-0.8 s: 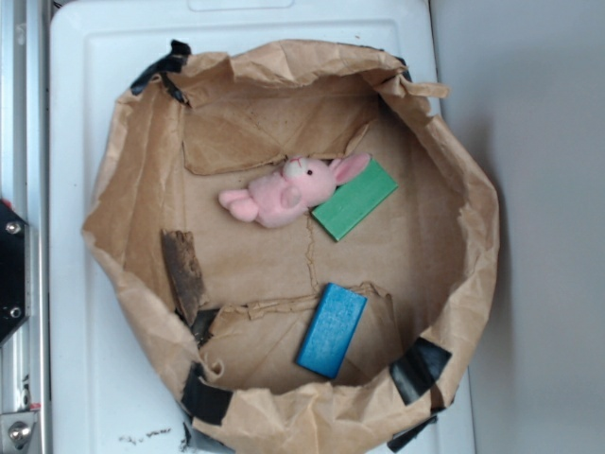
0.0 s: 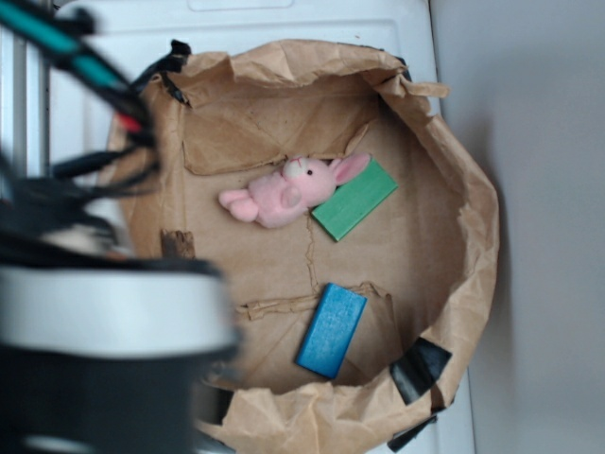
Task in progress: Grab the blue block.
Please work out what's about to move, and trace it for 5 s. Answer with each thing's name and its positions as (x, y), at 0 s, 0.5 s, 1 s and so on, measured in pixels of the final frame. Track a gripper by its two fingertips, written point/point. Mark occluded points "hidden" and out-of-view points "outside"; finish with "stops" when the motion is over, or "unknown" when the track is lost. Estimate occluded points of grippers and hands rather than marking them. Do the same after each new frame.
robot's right gripper: (117, 275)/(153, 418) (234, 270)/(295, 395) (211, 253)/(288, 347) (275, 239)/(351, 302) (306, 271)/(380, 329) (305, 282)/(381, 333) (301, 277)/(377, 327) (273, 260)/(346, 311) (270, 284)/(346, 327) (284, 305)/(360, 344) (308, 302)/(382, 336)

